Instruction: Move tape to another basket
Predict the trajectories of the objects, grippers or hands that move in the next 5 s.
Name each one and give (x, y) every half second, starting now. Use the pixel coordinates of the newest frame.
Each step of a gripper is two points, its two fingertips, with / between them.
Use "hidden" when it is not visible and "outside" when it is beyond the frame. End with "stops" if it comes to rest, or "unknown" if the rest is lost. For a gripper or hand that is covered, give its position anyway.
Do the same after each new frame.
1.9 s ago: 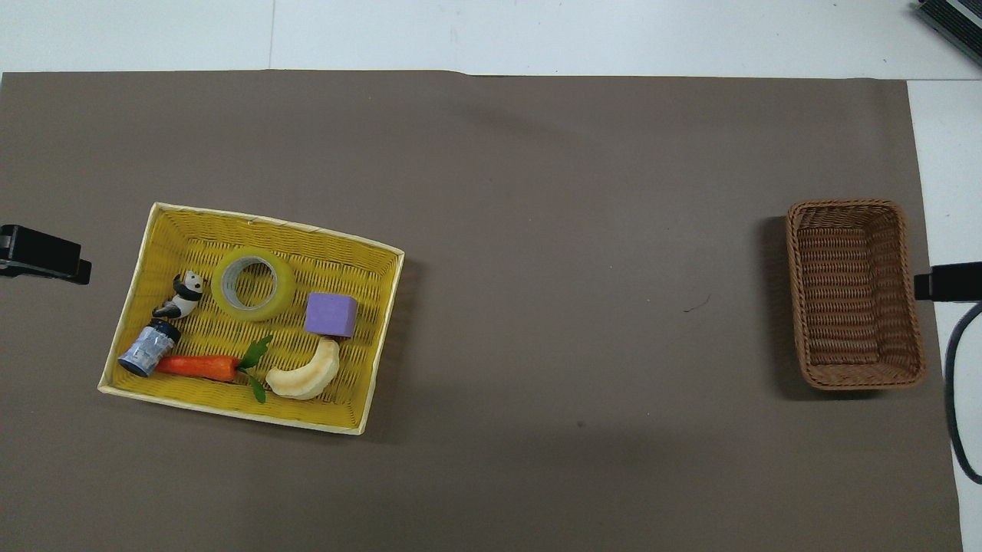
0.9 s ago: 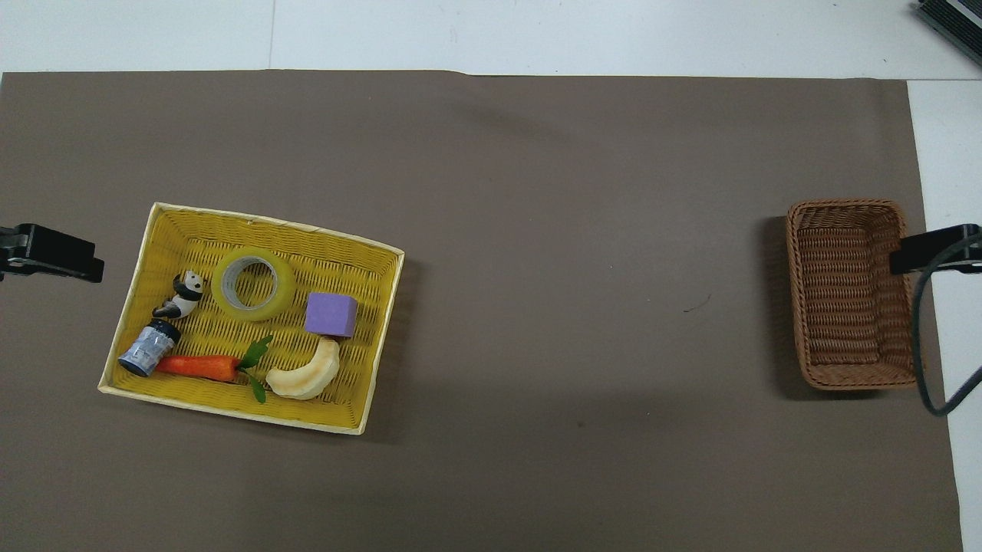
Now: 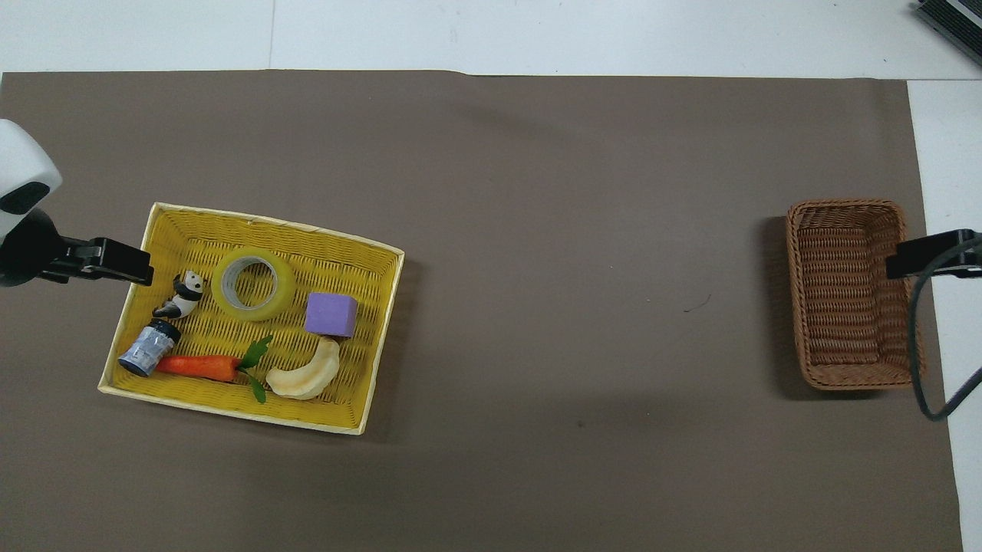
yellow tape roll: (253, 284) (253, 284) (253, 284) (253, 284) (253, 284) (253, 284) (249, 293) (245, 294) (216, 266) (164, 266) (142, 272)
robot's left gripper: (143, 274)/(64, 273) (164, 281)/(90, 278) (192, 292)/(125, 290) (206, 291)/(144, 290) (219, 288)/(161, 288) (232, 291)/(175, 295) (240, 305)/(207, 307) (230, 304)/(217, 305) (201, 273)/(185, 274) (142, 272)/(123, 272) (119, 278)/(98, 279)
robot's right gripper: outside/(894, 267) outside/(895, 267) outside/(903, 267) outside/(919, 275) outside/(912, 261) stops

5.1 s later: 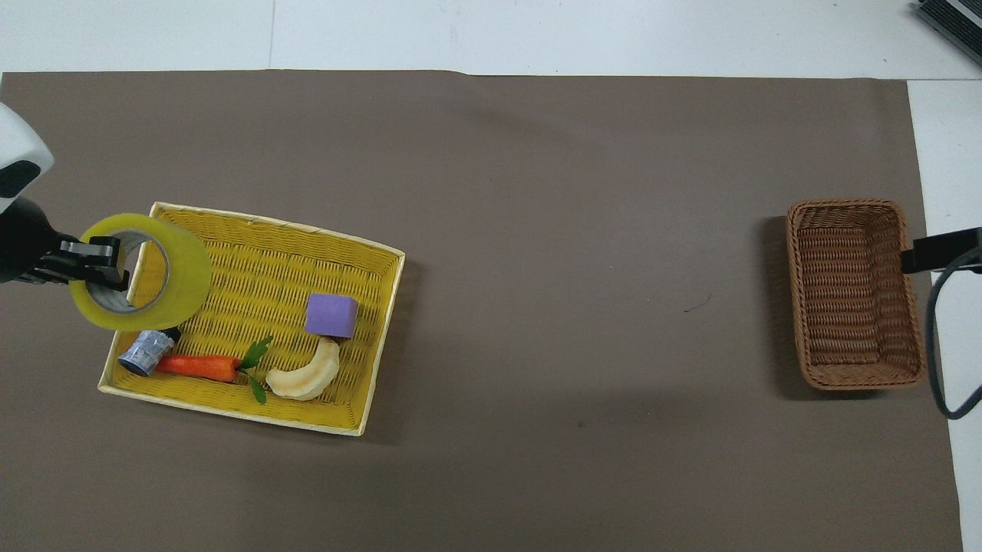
yellow tape roll: (140, 273) (226, 284) (368, 320) (489, 350) (570, 364) (620, 366) (653, 371) (668, 359) (685, 356) (702, 351) (735, 337)
robot's left gripper: (121, 280)/(100, 280) (205, 290)/(184, 291) (342, 328)/(322, 332) (475, 361)/(455, 366) (551, 370)/(532, 374) (597, 368)/(578, 371) (626, 370)/(606, 372) (640, 354)/(621, 357) (663, 360)/(645, 365) (682, 360)/(646, 370) (684, 352)/(609, 382)
robot's right gripper: outside/(909, 261) outside/(909, 261) outside/(911, 261) (928, 248)/(846, 251) (800, 249)/(741, 247) (728, 295)/(673, 287) (708, 306)/(661, 301) (716, 306)/(670, 312) (705, 308)/(677, 314) (709, 307)/(680, 313) (728, 299)/(701, 304)

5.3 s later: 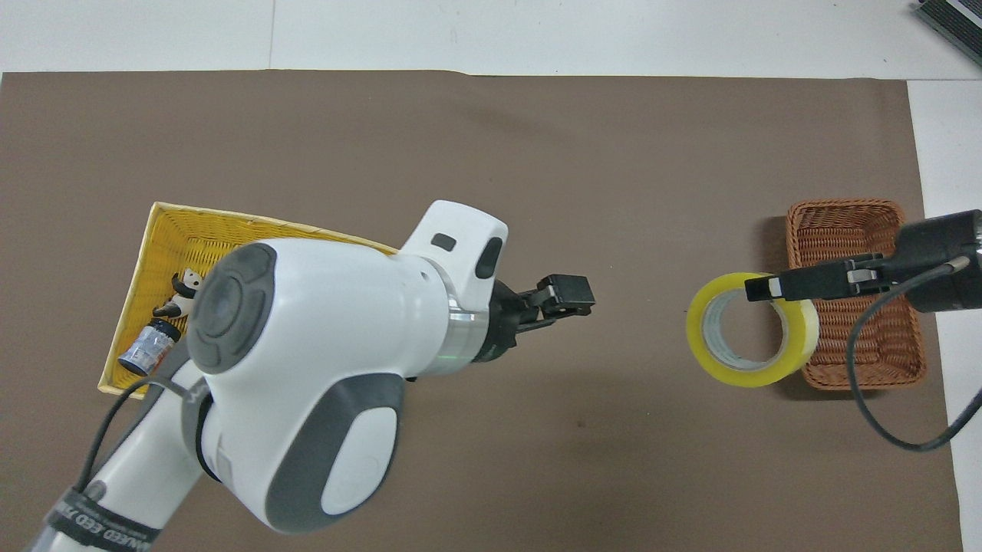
yellow tape roll: (752, 330) (819, 302) (847, 284) (858, 287) (860, 296) stops
robot's left gripper: (589, 307)/(521, 338) (443, 235)/(381, 263) (319, 214)/(249, 226) (186, 210)/(107, 210) (106, 249)/(18, 253) (93, 272)/(2, 275) (78, 291)/outside stops
robot's right gripper: (770, 287)/(745, 291) (860, 271)/(843, 263) (866, 253)/(854, 240) (887, 272)/(878, 267) (887, 275)/(876, 271) (891, 278)/(873, 272) (931, 191)/(892, 190) (932, 149)/(875, 155) (902, 151)/(837, 150) (897, 170)/(823, 164) outside/(911, 208)

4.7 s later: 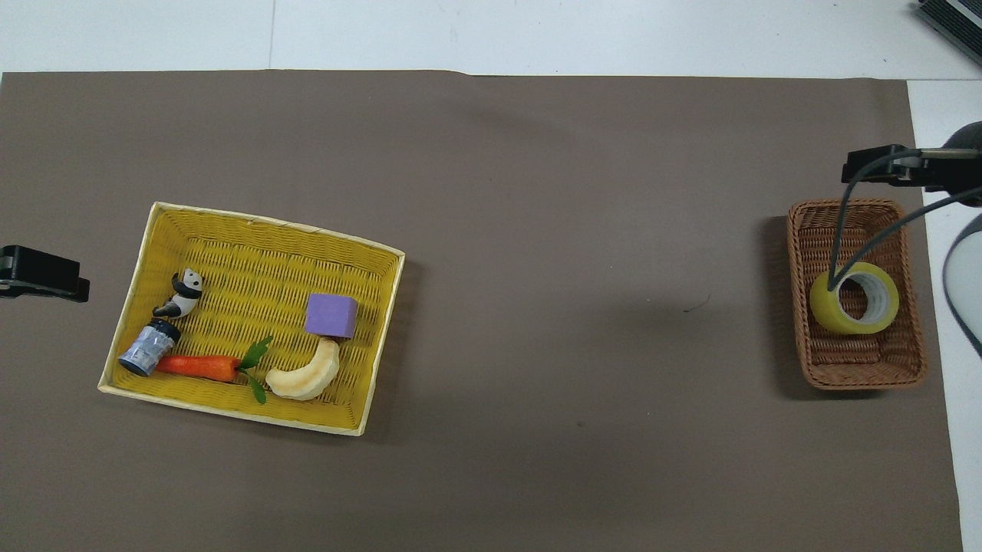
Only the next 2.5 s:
robot's right gripper: (933, 182)/(853, 175) outside/(929, 229) outside/(918, 253) outside/(917, 263) outside/(908, 279) outside/(904, 294)

